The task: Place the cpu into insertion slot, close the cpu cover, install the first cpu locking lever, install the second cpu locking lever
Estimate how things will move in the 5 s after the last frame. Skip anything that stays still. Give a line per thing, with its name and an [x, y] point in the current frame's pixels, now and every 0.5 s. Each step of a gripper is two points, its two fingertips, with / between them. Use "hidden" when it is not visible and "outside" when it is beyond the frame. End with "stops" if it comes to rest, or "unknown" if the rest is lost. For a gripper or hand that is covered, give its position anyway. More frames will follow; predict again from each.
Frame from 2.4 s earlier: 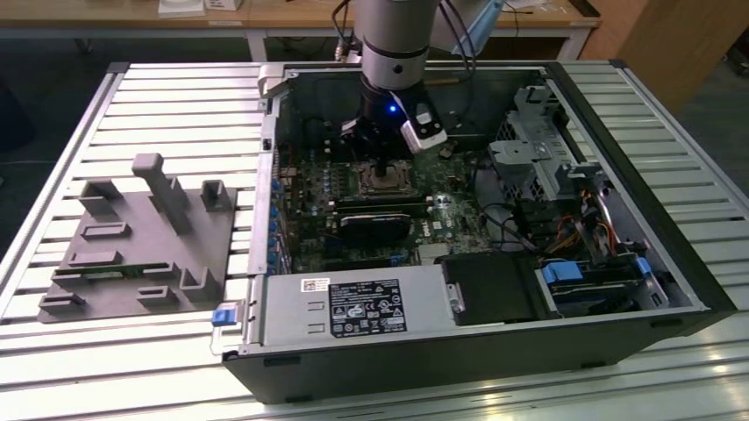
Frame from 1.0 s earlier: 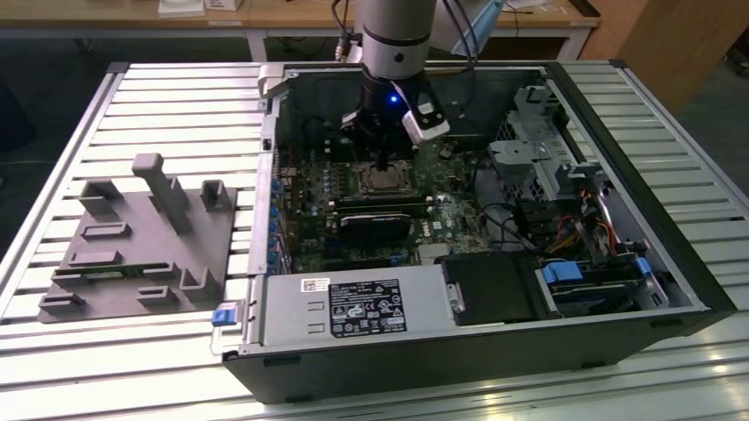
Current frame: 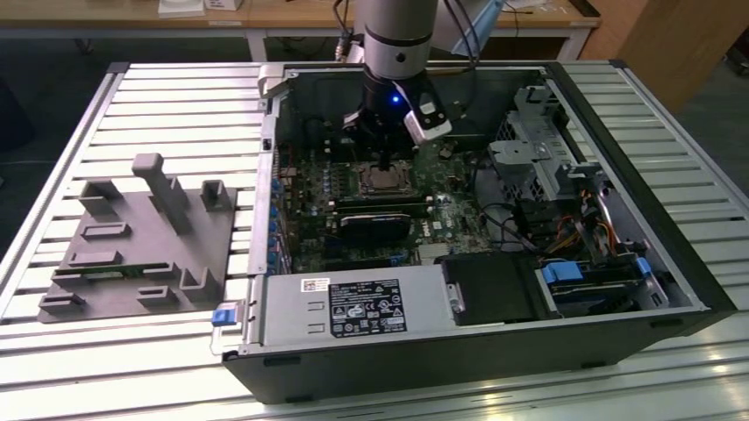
gripper: [385, 172]/[384, 172] [388, 172]/[387, 172] [388, 172]/[387, 172] [388, 172]/[387, 172] [386, 172]/[385, 172] [378, 172]/[378, 172] [370, 173]/[370, 173] [362, 173]/[362, 173] [356, 174]/[355, 174] stops

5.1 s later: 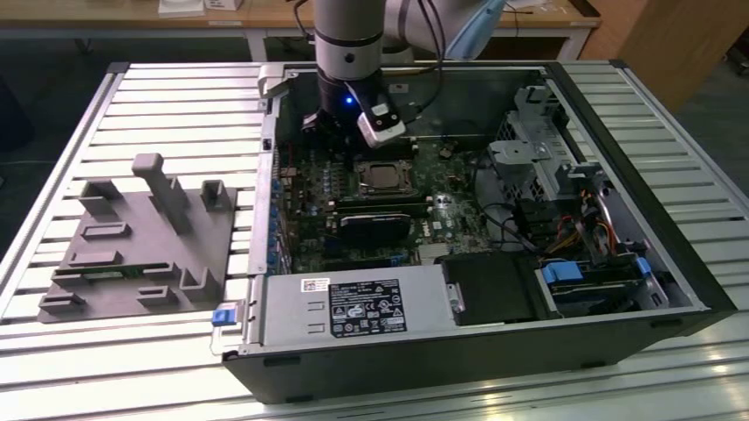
gripper: [350, 174]/[350, 174] [350, 172]/[350, 172] [350, 167]/[350, 167] [350, 163]/[350, 163] [350, 162]/[350, 162] [349, 161]/[348, 161] [346, 160]/[346, 160] [343, 155]/[343, 155] [340, 150]/[340, 150] stops

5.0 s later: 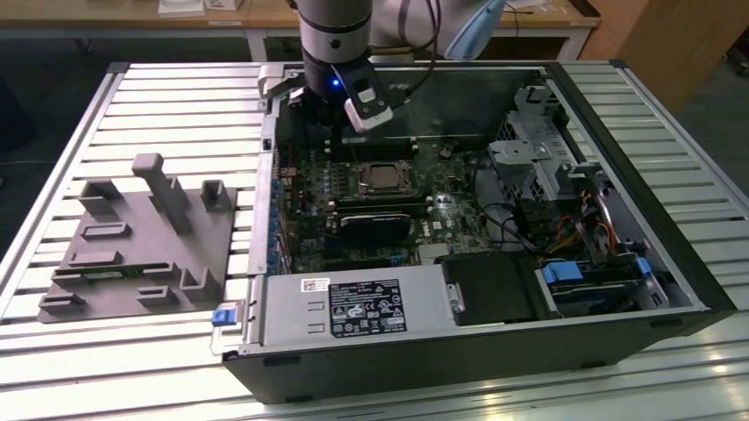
metal cpu locking lever: [352, 149] [358, 150] [364, 151] [370, 153] [376, 154] stops
gripper: [339, 144]/[339, 144] [341, 144]/[341, 144] [348, 144]/[348, 144] [356, 144]/[356, 144] [364, 143]/[364, 143] [368, 143]/[367, 143] [368, 144]/[368, 144] [370, 145]/[370, 145] [372, 146]/[372, 146] stops

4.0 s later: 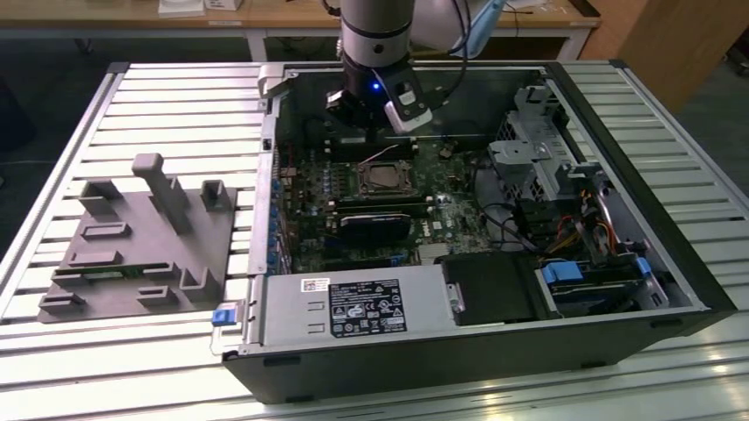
gripper: [372, 146]/[372, 146] [372, 146]/[372, 146] [373, 150]/[372, 150] [376, 153]/[375, 153] [380, 155]/[379, 155] [382, 156]/[381, 156] stops

